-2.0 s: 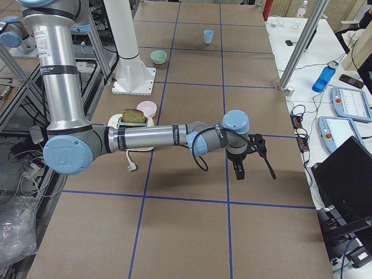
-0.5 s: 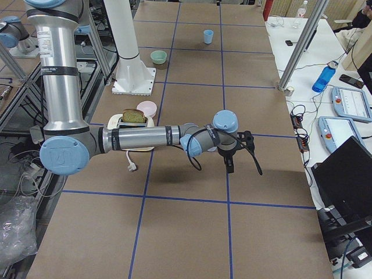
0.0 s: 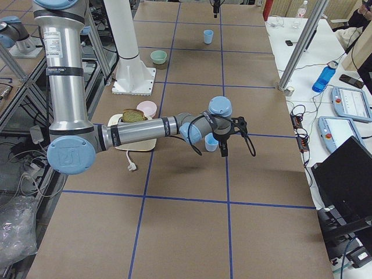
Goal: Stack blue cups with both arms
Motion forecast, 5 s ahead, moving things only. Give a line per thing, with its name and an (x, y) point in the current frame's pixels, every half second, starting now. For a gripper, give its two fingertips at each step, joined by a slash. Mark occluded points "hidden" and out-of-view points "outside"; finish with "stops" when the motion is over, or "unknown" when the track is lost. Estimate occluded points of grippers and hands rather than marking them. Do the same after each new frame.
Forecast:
light blue cup: (208, 37) (208, 37) (208, 37) (208, 37) (209, 37) (209, 37) (210, 41) (210, 47) (208, 52) (207, 55) (207, 55)
robot's left gripper: (217, 14)/(215, 18) (215, 24)/(213, 29) (213, 27)/(210, 32) (211, 29)/(208, 34) (209, 34)/(208, 36) (209, 36)/(209, 36) (214, 35)/(214, 35) (210, 45)/(209, 45) (207, 52)/(207, 52) stops
robot's right gripper: (221, 138)/(224, 154) (221, 132)/(224, 148) (221, 132)/(224, 148) (221, 132)/(224, 148) (221, 132)/(225, 148) (222, 134)/(225, 149) (220, 136)/(223, 151) (218, 138)/(221, 152) (215, 139)/(218, 154) (214, 140)/(217, 154) (213, 142)/(215, 153)

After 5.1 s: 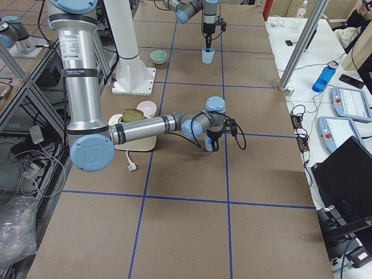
light blue cup: (208, 55) (206, 61) (204, 67) (203, 75) (203, 77) stops
light blue cup: (212, 142) (217, 137) (222, 130) (231, 119) (232, 116) (233, 115) (233, 114) (229, 100) (225, 86) (218, 76) (213, 71)
robot's left gripper: (207, 54)/(207, 54) (208, 56)/(208, 56) (204, 65)/(204, 65) (203, 73)/(203, 73) (203, 75)/(203, 75) (202, 76)/(202, 76) (202, 75)/(202, 78) (205, 64)/(204, 70) (216, 41)/(215, 46) (226, 22)/(224, 25) (227, 6)/(225, 9)
robot's right gripper: (213, 143)/(215, 152) (215, 144)/(215, 144) (224, 134)/(224, 134) (233, 122)/(233, 123) (235, 119)/(235, 119) (235, 118)/(236, 119) (236, 118)/(236, 118) (237, 108)/(237, 108) (228, 89)/(228, 90) (217, 79)/(217, 79) (211, 74)/(210, 74)

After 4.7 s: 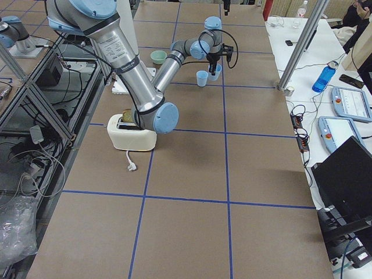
light blue cup: (214, 72) (211, 70) (208, 67) (206, 67) (205, 68) (204, 68) (203, 69) (203, 71) (202, 74) stops
robot's left gripper: (227, 14)/(225, 17) (226, 2)/(224, 4) outside/(223, 1) outside/(223, 1) outside/(223, 1) outside/(223, 1) outside/(223, 1) outside/(223, 1) outside/(222, 1) outside outside
robot's right gripper: (214, 75)/(214, 76) (208, 74)/(208, 74) (206, 70)/(206, 71) (206, 69)/(205, 70) (204, 70)/(204, 71) (203, 71)/(203, 71) (203, 71)/(203, 72) (204, 68)/(203, 74) (215, 65)/(214, 76) (233, 85)/(235, 97) (237, 112)/(241, 126)

